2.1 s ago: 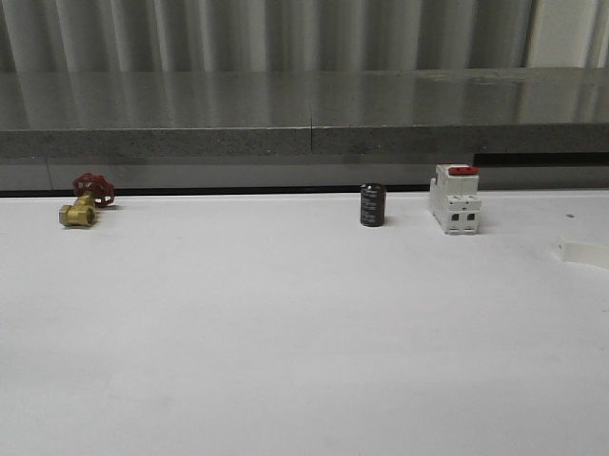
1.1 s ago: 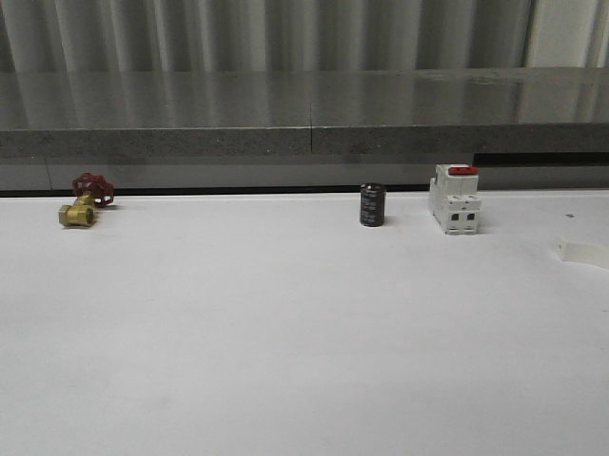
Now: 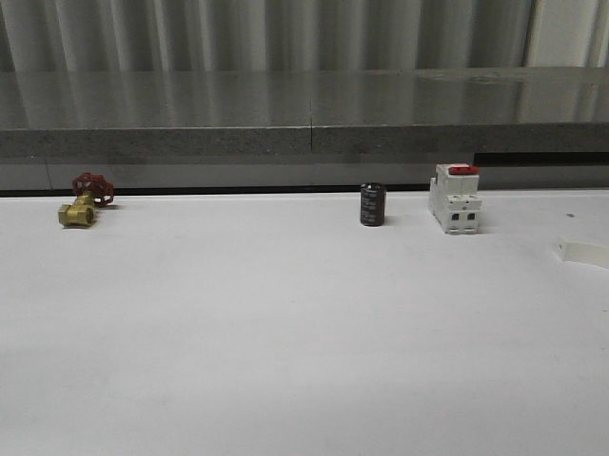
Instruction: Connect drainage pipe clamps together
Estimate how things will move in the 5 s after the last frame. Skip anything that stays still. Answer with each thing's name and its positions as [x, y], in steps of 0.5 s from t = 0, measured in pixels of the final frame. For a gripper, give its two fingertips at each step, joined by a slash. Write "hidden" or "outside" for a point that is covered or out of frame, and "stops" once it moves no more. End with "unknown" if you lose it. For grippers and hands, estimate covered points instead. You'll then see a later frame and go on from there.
white half-ring pipe clamp: hidden hidden hidden hidden [54, 240] [105, 270] [155, 300] stops
robot's left gripper: outside outside outside outside [31, 240]/[48, 239] [112, 293]/[128, 293] [114, 243]/[162, 240] [52, 133]/[52, 133] outside outside outside

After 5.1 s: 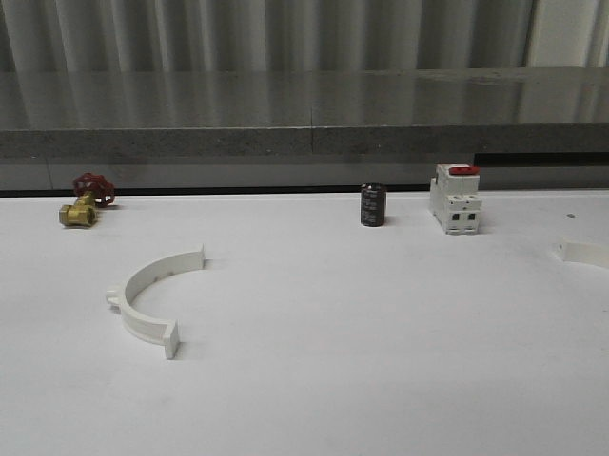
white half-ring pipe clamp: [601, 266] [601, 266] [601, 266] [601, 266] [601, 261] [531, 241] [389, 257] [283, 278] [251, 290] [225, 300] [225, 300]
robot's right gripper: outside outside outside outside outside [596, 244]/outside [402, 241]/[424, 243] [283, 276]/[304, 279] [264, 291]/[284, 294] [248, 270]/[293, 275] [359, 181]/[359, 181]

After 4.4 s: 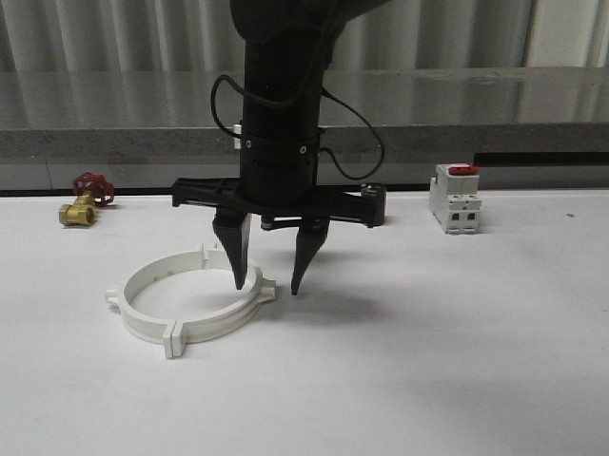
robot's right gripper: [245, 284]/[289, 290] [327, 194]/[343, 193] [497, 159]/[497, 159] outside outside outside outside outside outside stops

